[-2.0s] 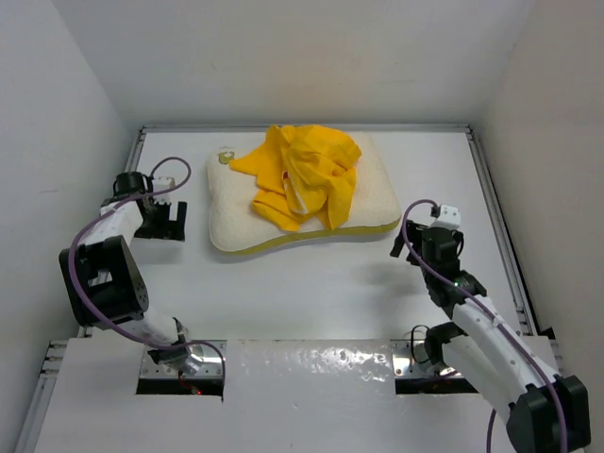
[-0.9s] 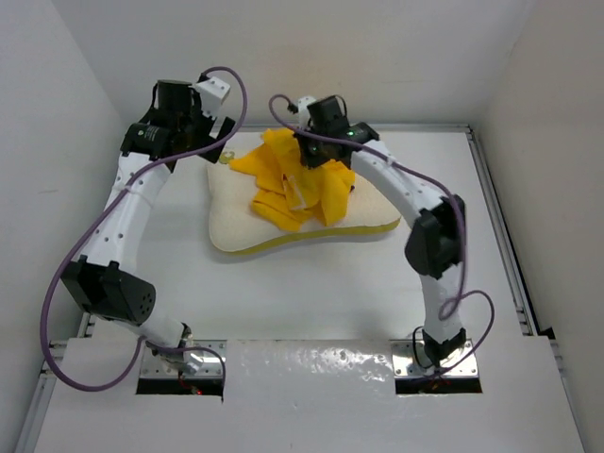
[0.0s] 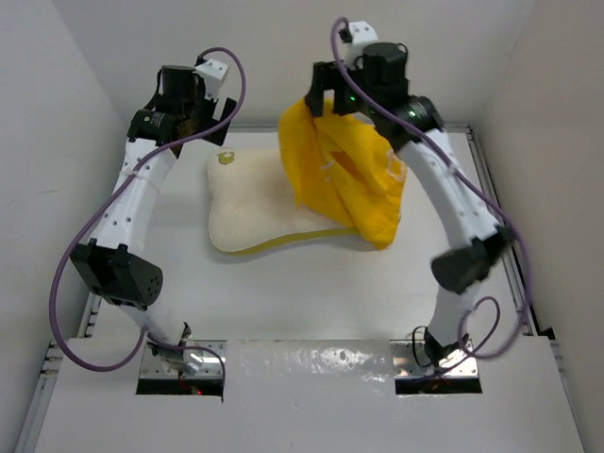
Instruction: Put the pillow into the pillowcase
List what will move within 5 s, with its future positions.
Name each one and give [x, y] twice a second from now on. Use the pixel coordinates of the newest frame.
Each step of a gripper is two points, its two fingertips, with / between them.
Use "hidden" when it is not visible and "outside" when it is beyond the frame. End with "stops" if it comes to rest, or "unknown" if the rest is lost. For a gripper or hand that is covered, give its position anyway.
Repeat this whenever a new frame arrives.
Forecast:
yellow Pikachu pillowcase: [346, 168] [319, 180] [318, 177] [319, 173] [308, 149] [297, 117] [309, 130] [321, 144] [343, 190] stops
robot's left gripper: [183, 114]/[221, 130] [236, 159]/[255, 173] [246, 189]/[257, 202] [240, 176]/[241, 177] [185, 38]/[187, 39] outside [166, 5]/[168, 6] [198, 71]/[205, 75] [222, 115]/[248, 143] [221, 172]/[248, 180] [235, 179]/[250, 182]
robot's right gripper: [308, 99]/[342, 91] [358, 190]/[370, 188] [354, 233]/[380, 227] [366, 221]/[366, 221] [407, 99]/[407, 99] [440, 56]/[440, 56] [408, 11]/[408, 11] [444, 96]/[453, 98] [431, 133]/[432, 133] [309, 179]/[330, 173] [305, 194]/[320, 174]

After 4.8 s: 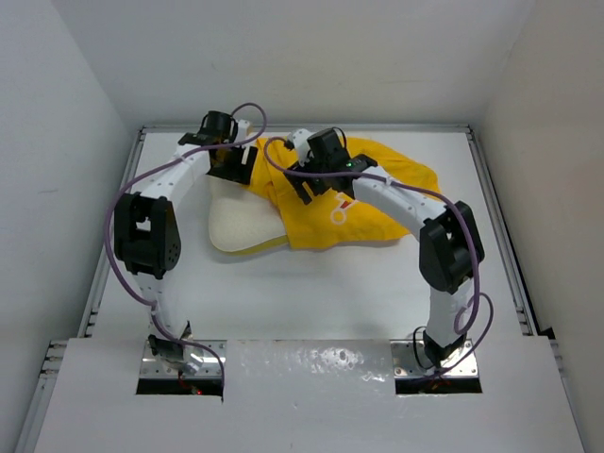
cream pillow: [301, 193] [303, 191] [304, 190] [303, 191] [306, 192] [287, 192] [258, 199] [253, 203] [254, 204] [253, 202] [248, 214]
yellow Pikachu pillowcase: [343, 192] [347, 192] [350, 191] [352, 173] [383, 165] [435, 167] [431, 184] [408, 194] [394, 198] stops
robot's left gripper: [225, 177]/[249, 183] [242, 179]/[244, 179] [242, 171]/[243, 171] [217, 164]/[240, 170] [214, 184]/[239, 190] [213, 185]/[214, 185] [161, 189]/[164, 190] [150, 154]/[182, 169] [254, 157]/[276, 177] [237, 186]/[258, 205] [240, 197]/[241, 198]
robot's right gripper: [301, 193]/[320, 176] [303, 186]/[314, 167] [299, 179]/[306, 164] [327, 124]/[327, 124] [465, 58]/[465, 58] [544, 11]/[544, 11] [420, 58]/[420, 58] [334, 140]/[352, 133] [376, 198]/[397, 190] [379, 209]/[385, 206] [389, 170]/[389, 170]

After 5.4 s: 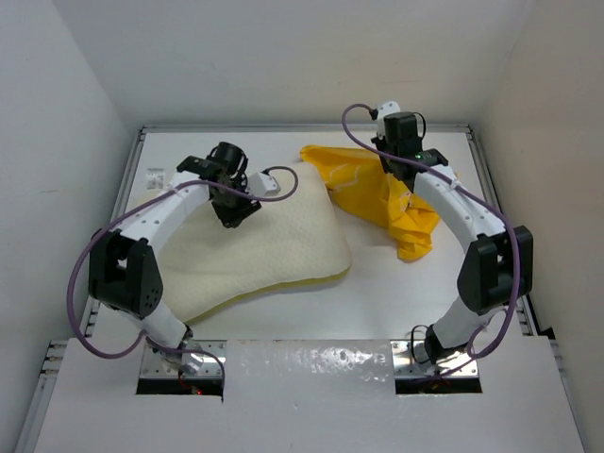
cream pillow: [240, 242] [245, 255] [243, 266] [243, 266] [244, 263] [245, 258] [250, 250] [267, 223] [275, 210] stops
yellow Pikachu pillowcase: [387, 194] [387, 197] [387, 197] [387, 197] [387, 197] [387, 197] [388, 197] [395, 193] [399, 192] [393, 188] [392, 187]
robot's left gripper: [233, 215]/[238, 225] [247, 167]/[266, 187] [253, 199]/[265, 218] [246, 205]/[256, 225] [251, 225]/[252, 226] [250, 218]/[252, 220] [249, 216]/[251, 217] [267, 181]/[269, 182] [277, 169]/[278, 170] [266, 153]/[289, 160] [296, 150]/[309, 175]
robot's right gripper: [392, 157]/[392, 157] [392, 166]/[392, 166] [390, 174]/[390, 174] [389, 176]/[389, 176] [365, 181]/[391, 165] [324, 180]/[342, 163] [342, 179]/[342, 179] [342, 138]/[342, 138] [340, 173]/[340, 173] [339, 156]/[361, 142] [390, 210]/[416, 213]

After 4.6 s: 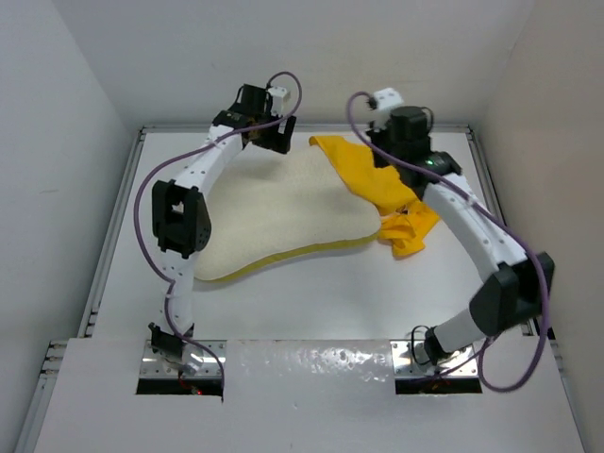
cream pillow: [277, 210] [277, 210] [277, 210] [278, 204] [279, 196] [280, 189] [280, 189] [277, 186] [289, 182] stops
yellow Pikachu pillowcase: [392, 187] [392, 187] [392, 187] [395, 192] [399, 199] [403, 205] [403, 205] [400, 205] [399, 213] [407, 213] [406, 213]
robot's left gripper: [265, 140]/[290, 149] [310, 182]/[318, 209] [309, 219]/[315, 241] [310, 206]/[311, 207] [310, 206]/[311, 208] [310, 206]/[311, 208] [309, 206]/[310, 207] [305, 201]/[306, 203] [320, 194]/[321, 196] [295, 178]/[317, 199] [199, 157]/[230, 161]
robot's right gripper: [372, 149]/[374, 148] [395, 214]/[422, 218] [391, 232]/[410, 237] [410, 232]/[410, 232] [398, 234]/[401, 235] [380, 211]/[397, 220] [390, 214]/[390, 214] [384, 203]/[384, 203] [365, 218]/[371, 217] [386, 174]/[389, 174] [374, 133]/[392, 138]

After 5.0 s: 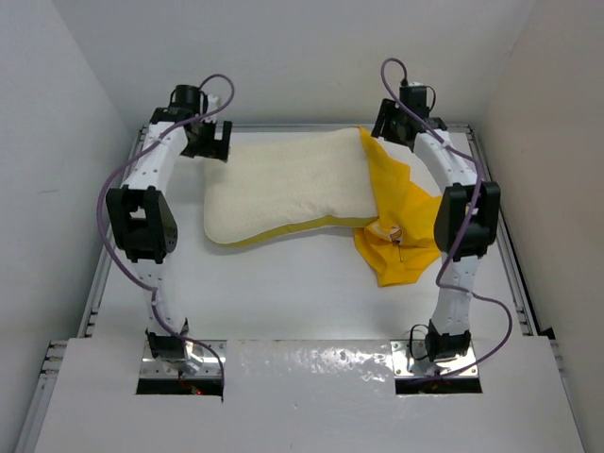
cream pillow: [291, 185] [291, 185] [288, 184] [291, 189] [299, 195] [302, 196] [303, 196] [302, 194] [301, 191] [306, 182] [309, 176]
yellow Pikachu pillowcase: [406, 213] [406, 213] [406, 213] [405, 208] [409, 207] [412, 208] [413, 208] [413, 208] [412, 208] [403, 220] [399, 225]
robot's left gripper: [198, 157]/[230, 161] [203, 175]/[232, 177] [224, 182]/[226, 182] [223, 186]/[225, 187] [233, 188]/[235, 189] [226, 192]/[238, 196] [222, 126]/[248, 141] [331, 205]/[339, 236] [325, 216]/[326, 218] [325, 201]/[326, 203] [329, 186]/[330, 188]
robot's right gripper: [374, 133]/[392, 138] [358, 135]/[365, 137] [357, 135]/[357, 135] [340, 122]/[340, 122] [331, 131]/[331, 131] [330, 151]/[349, 148] [390, 189]/[402, 190] [402, 205]/[410, 205] [402, 204]/[402, 204] [366, 203]/[366, 203] [372, 201]/[372, 201]

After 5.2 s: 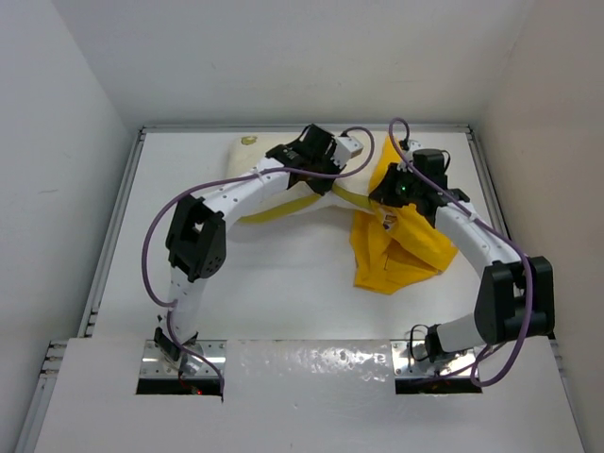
cream pillow: [310, 175] [306, 191] [305, 192] [305, 193] [306, 198] [271, 251] [265, 260] [265, 260] [265, 260] [265, 258] [269, 256]
yellow Pikachu pillowcase: [399, 225] [401, 229] [402, 226] [402, 224] [404, 196] [356, 184] [347, 183] [347, 183] [347, 183] [350, 181] [347, 177]
robot's left gripper: [330, 187]/[332, 189] [329, 214]/[332, 218] [325, 167]/[345, 192] [217, 144]/[246, 149] [237, 196]/[252, 204] [226, 137]/[248, 165] [236, 151]/[257, 160] [260, 148]/[276, 166] [260, 147]/[273, 170] [274, 154]/[282, 176] [279, 166]/[279, 167]
robot's right gripper: [370, 195]/[370, 195] [354, 202]/[374, 206] [379, 140]/[406, 146] [374, 152]/[393, 156] [350, 137]/[351, 137] [256, 167]/[276, 158] [301, 136]/[331, 129] [324, 229]/[350, 230] [320, 221]/[336, 224] [321, 219]/[337, 222] [329, 217]/[332, 218]

